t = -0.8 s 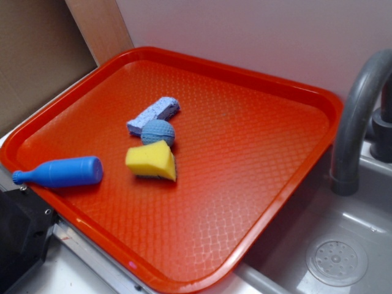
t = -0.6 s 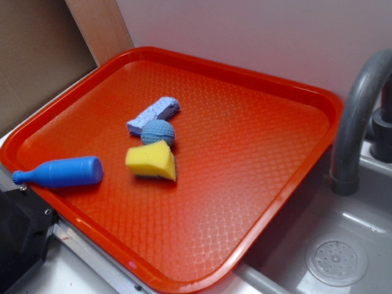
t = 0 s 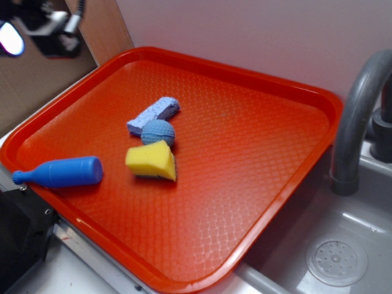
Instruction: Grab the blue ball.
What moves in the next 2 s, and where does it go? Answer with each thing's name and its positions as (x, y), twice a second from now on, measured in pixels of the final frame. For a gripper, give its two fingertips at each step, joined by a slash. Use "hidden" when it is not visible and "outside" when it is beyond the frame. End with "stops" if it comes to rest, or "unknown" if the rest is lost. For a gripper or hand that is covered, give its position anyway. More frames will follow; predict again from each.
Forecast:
robot's right gripper: (26, 49)/(71, 50) (48, 63)/(96, 60) (114, 84)/(155, 83) (157, 114)/(202, 120) (168, 131)/(208, 138)

